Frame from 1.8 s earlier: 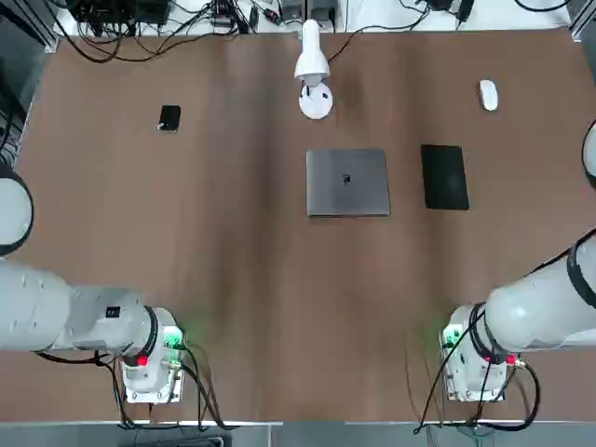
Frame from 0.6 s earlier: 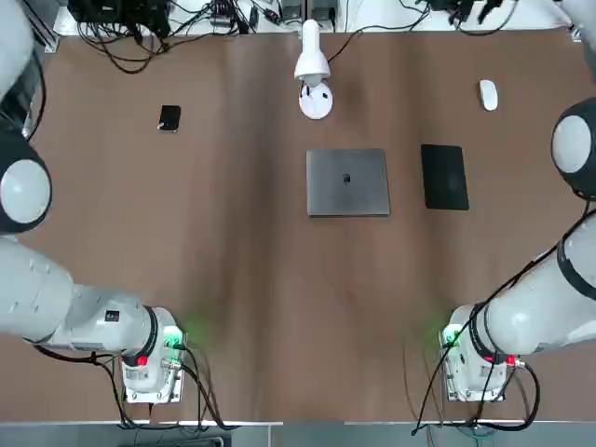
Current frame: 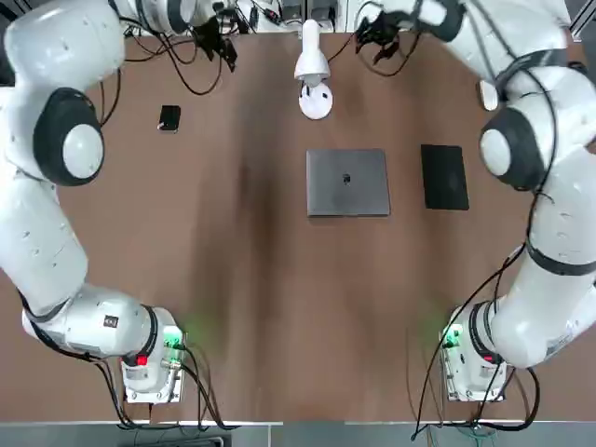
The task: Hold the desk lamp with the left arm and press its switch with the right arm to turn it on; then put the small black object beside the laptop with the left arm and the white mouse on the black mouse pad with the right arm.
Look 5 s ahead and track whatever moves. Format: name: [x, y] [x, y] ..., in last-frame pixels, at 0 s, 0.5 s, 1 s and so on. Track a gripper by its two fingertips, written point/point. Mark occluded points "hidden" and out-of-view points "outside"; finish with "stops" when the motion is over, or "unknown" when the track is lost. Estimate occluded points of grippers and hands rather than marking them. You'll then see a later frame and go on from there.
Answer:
left gripper: [210, 61]/[233, 72] [259, 82]/[280, 91] [277, 82]/[295, 91] [292, 81]/[305, 91] [302, 79]/[309, 94] [308, 80]/[311, 95] [309, 82]/[310, 94] [311, 85]/[311, 95] stops
right gripper: [357, 52]/[374, 64] [335, 72]/[342, 82] [328, 83]/[332, 90] [322, 86]/[325, 91] [322, 81]/[325, 85] [323, 83]/[326, 87] [321, 89]/[324, 93] [321, 91]/[324, 95] [321, 93]/[324, 96] [322, 91]/[325, 95] [323, 88]/[326, 91]

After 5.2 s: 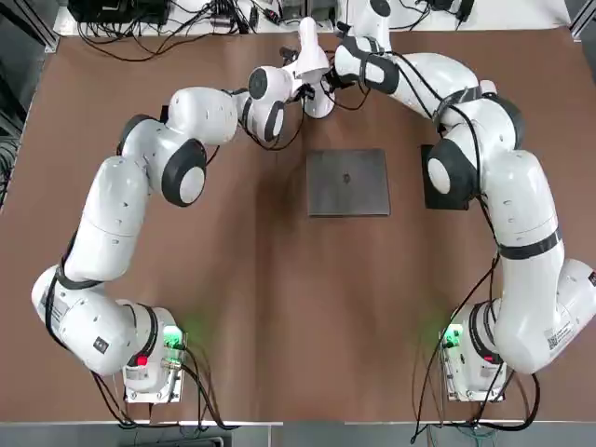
left gripper: [313, 88]/[313, 97] [313, 88]/[313, 97] [313, 88]/[313, 97] [313, 88]/[313, 97] [313, 88]/[313, 97] [313, 88]/[313, 97] [313, 88]/[313, 98] [307, 86]/[310, 101] [291, 88]/[299, 103] [251, 87]/[271, 94] [212, 75]/[235, 78]
right gripper: [324, 86]/[327, 89] [323, 85]/[326, 89] [323, 87]/[326, 90] [323, 89]/[326, 93] [329, 85]/[332, 90] [334, 82]/[338, 87] [356, 68]/[369, 73] [409, 60]/[430, 63] [464, 60]/[485, 59] [477, 77]/[499, 76] [478, 86]/[500, 83]

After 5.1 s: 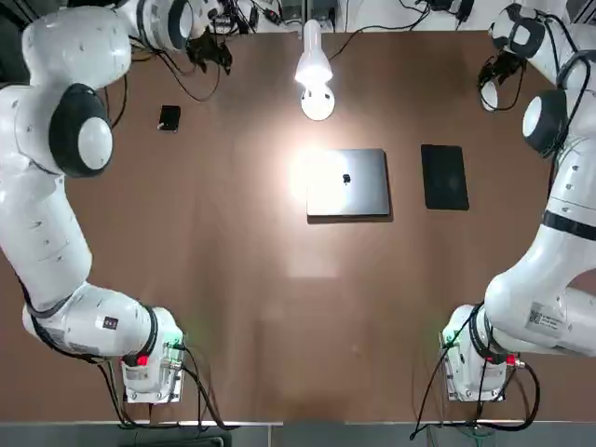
small black rectangular object: [170, 118] [170, 118] [170, 118] [169, 118] [169, 118] [168, 118] [172, 115] [197, 114] [245, 143] [272, 169] [274, 172]
white computer mouse: [488, 95] [488, 95] [488, 95] [487, 93] [482, 86] [476, 82] [464, 96] [456, 136] [452, 162] [452, 168] [451, 169]
left gripper: [204, 73]/[228, 75] [160, 83]/[185, 81] [157, 105]/[181, 106] [157, 110]/[180, 112] [158, 115]/[180, 116] [158, 119]/[179, 120] [162, 116]/[183, 117] [188, 115]/[209, 115] [235, 144]/[256, 144] [260, 168]/[282, 168] [256, 164]/[279, 164]
right gripper: [479, 87]/[500, 84] [479, 93]/[500, 90] [479, 95]/[499, 92] [479, 94]/[496, 91] [473, 86]/[492, 83] [467, 82]/[485, 78] [454, 96]/[473, 92] [446, 136]/[466, 131] [444, 161]/[463, 157] [445, 158]/[466, 155] [458, 116]/[481, 113]

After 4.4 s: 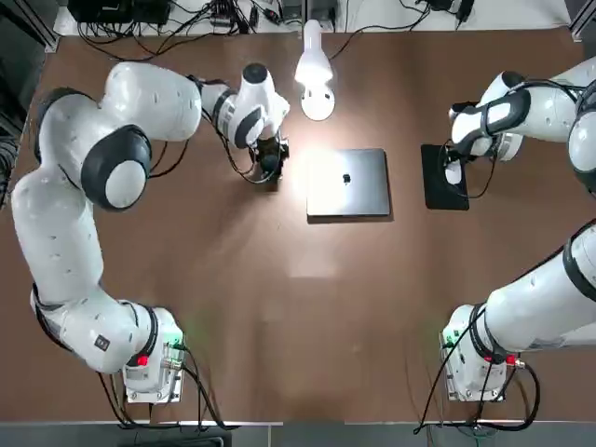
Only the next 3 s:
small black rectangular object: [271, 169] [274, 172] [277, 175] stops
left gripper: [261, 169]/[282, 169] [256, 165]/[280, 165] [252, 160]/[277, 161] [248, 156]/[275, 157] [204, 100]/[231, 100] [160, 44]/[188, 42] [122, 31]/[151, 30]
right gripper: [442, 167]/[463, 163] [455, 124]/[478, 121] [468, 82]/[493, 80] [481, 39]/[508, 38] [492, 27]/[522, 25] [504, 15]/[536, 12] [507, 12]/[538, 9]

